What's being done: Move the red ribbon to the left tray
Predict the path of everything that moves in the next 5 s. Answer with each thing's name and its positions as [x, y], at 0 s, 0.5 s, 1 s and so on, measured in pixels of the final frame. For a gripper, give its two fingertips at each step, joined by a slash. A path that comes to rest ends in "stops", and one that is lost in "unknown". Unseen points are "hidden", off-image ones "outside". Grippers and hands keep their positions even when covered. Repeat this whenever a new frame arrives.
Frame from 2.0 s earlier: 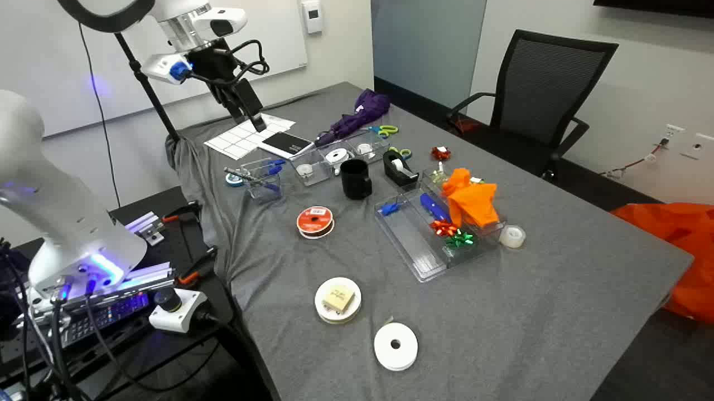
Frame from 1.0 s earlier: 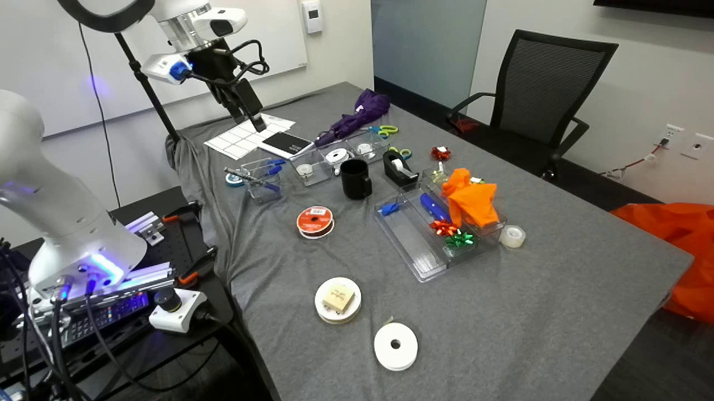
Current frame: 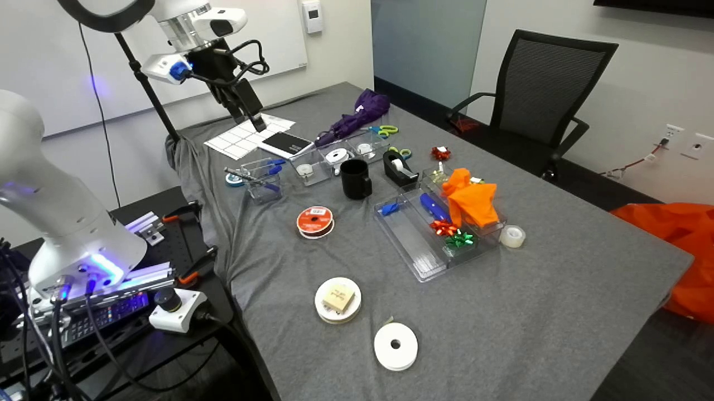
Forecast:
gripper: [261, 129]/[240, 122] [261, 129]/[240, 121] [279, 132]/[257, 120] [317, 137]/[295, 120] [339, 140]/[317, 124] [340, 142]/[318, 126] [373, 170]/[352, 147] [399, 192]/[379, 168] [399, 189]/[379, 165] [425, 200]/[402, 171] [434, 208]/[416, 176]

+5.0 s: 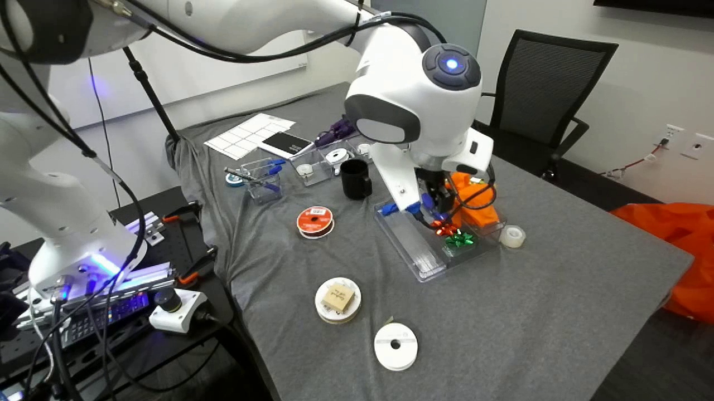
red ribbon bow: [444, 228] [444, 228] [444, 228] [444, 228] [444, 228] [444, 228] [444, 228] [443, 228] [442, 227] [432, 220] [422, 213]
gripper: [434, 208]/[416, 176] [458, 213]/[441, 182] [457, 225]/[441, 193] [459, 221]/[439, 191] [460, 221]/[440, 191] [449, 230]/[430, 200] [450, 235]/[432, 206] [444, 233]/[434, 217] [438, 226]/[438, 226] [444, 224]/[444, 223] [431, 213]/[431, 212]

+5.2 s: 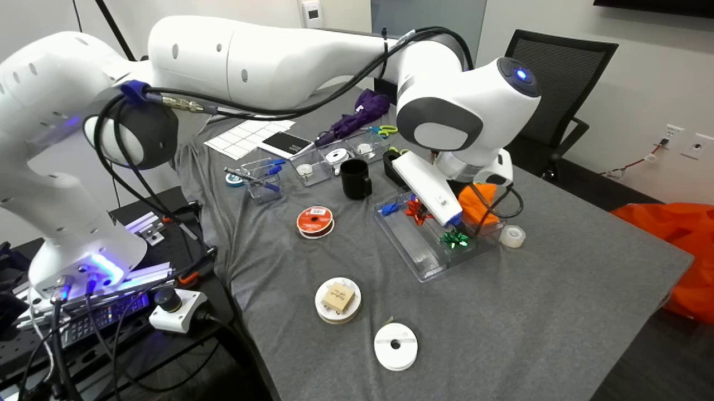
red ribbon bow: [418, 211] [415, 211] [411, 201] [402, 179] [387, 165] [380, 164] [373, 159] [360, 150] [331, 152] [313, 154] [303, 157]
gripper: [421, 212]/[421, 212] [417, 212]/[416, 212] [417, 207]/[417, 207] [410, 175]/[410, 175] [390, 164]/[390, 164] [384, 163]/[384, 163] [382, 161]/[382, 161] [364, 147]/[364, 147] [338, 152]/[338, 152] [313, 155]/[313, 155] [306, 153]/[306, 153]

